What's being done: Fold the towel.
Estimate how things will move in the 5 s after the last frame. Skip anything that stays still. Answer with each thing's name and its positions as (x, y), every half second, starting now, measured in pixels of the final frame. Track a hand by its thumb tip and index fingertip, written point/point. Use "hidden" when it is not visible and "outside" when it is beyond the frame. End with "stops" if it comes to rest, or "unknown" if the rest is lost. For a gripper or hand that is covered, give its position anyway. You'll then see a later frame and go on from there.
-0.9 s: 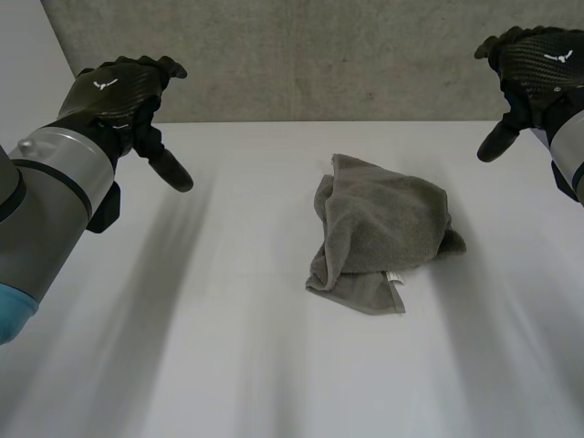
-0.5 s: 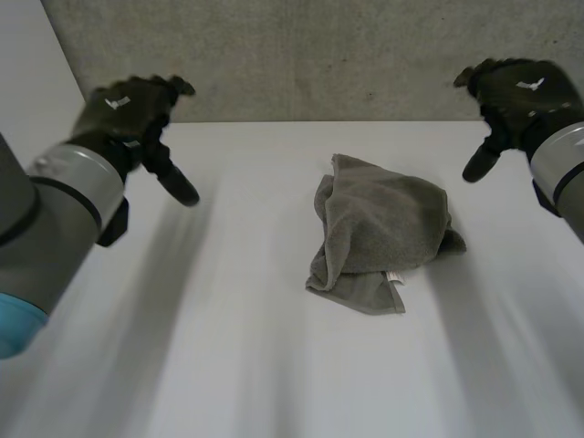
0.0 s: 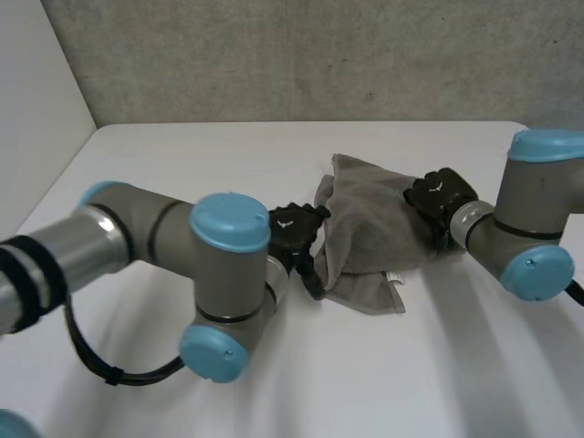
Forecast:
gray towel: (380, 234) (383, 255) (321, 310) (327, 316) (327, 316) (327, 313) (293, 211) (238, 133) (235, 245) (238, 252) (237, 257)
left robot hand: (318, 295)/(328, 214) (331, 286)/(339, 263) (217, 276)/(224, 248) (200, 328)/(214, 292) (202, 324)/(216, 287) (201, 318)/(217, 282) (173, 209)/(185, 177) (149, 155)/(160, 128) (170, 317)/(187, 269) (149, 322)/(170, 249) (142, 334)/(172, 281)
right robot hand: (442, 249)/(408, 196) (429, 290)/(402, 228) (361, 363)/(312, 288) (382, 272)/(347, 227) (363, 283)/(332, 245) (364, 269)/(337, 240) (364, 260)/(339, 237) outside (433, 292)/(405, 255) (457, 287)/(437, 254) (456, 289)/(437, 256)

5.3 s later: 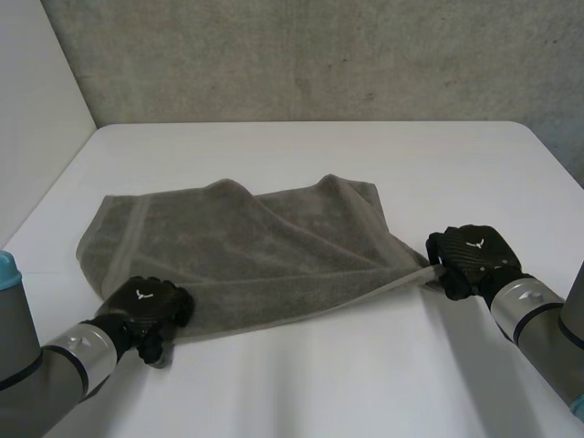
gray towel: (237, 257) (239, 253) (246, 241) (254, 242) (283, 214) (304, 174) (293, 130) (287, 169) (297, 202) (306, 235) (304, 247)
left robot hand: (153, 357)/(184, 318) (148, 333)/(172, 298) (131, 293)/(143, 265) (109, 272)/(119, 240) (81, 199)/(95, 159) (91, 122)/(108, 81) (120, 95)/(132, 64) (131, 194)/(146, 166) (124, 250)/(141, 218) (117, 305)/(135, 269) (82, 306)/(106, 260)
right robot hand: (454, 293)/(434, 261) (451, 299)/(431, 266) (450, 300)/(431, 266) (450, 300)/(431, 266) (500, 191)/(474, 152) (527, 81)/(498, 53) (493, 63)/(475, 49) (461, 183)/(438, 155) (495, 227)/(469, 193) (529, 271)/(500, 230) (558, 292)/(520, 247)

